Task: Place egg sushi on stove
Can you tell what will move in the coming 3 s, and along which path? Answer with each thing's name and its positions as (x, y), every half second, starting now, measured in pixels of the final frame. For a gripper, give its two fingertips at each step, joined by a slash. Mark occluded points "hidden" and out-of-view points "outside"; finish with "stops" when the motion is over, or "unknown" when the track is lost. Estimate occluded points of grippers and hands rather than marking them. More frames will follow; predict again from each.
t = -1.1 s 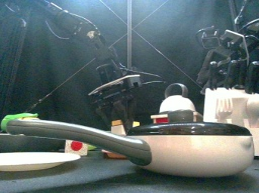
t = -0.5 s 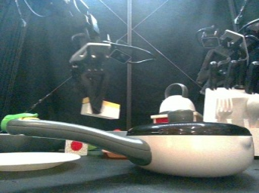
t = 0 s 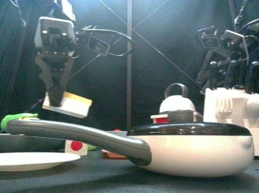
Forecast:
egg sushi: (67, 104) (31, 111) (16, 123) (11, 125) (17, 126) stops
left gripper: (55, 106)/(58, 104) (16, 112)/(23, 110) (0, 124)/(7, 121) (0, 127)/(2, 124) (0, 130)/(7, 125) (0, 128)/(8, 124) (0, 123)/(7, 120)

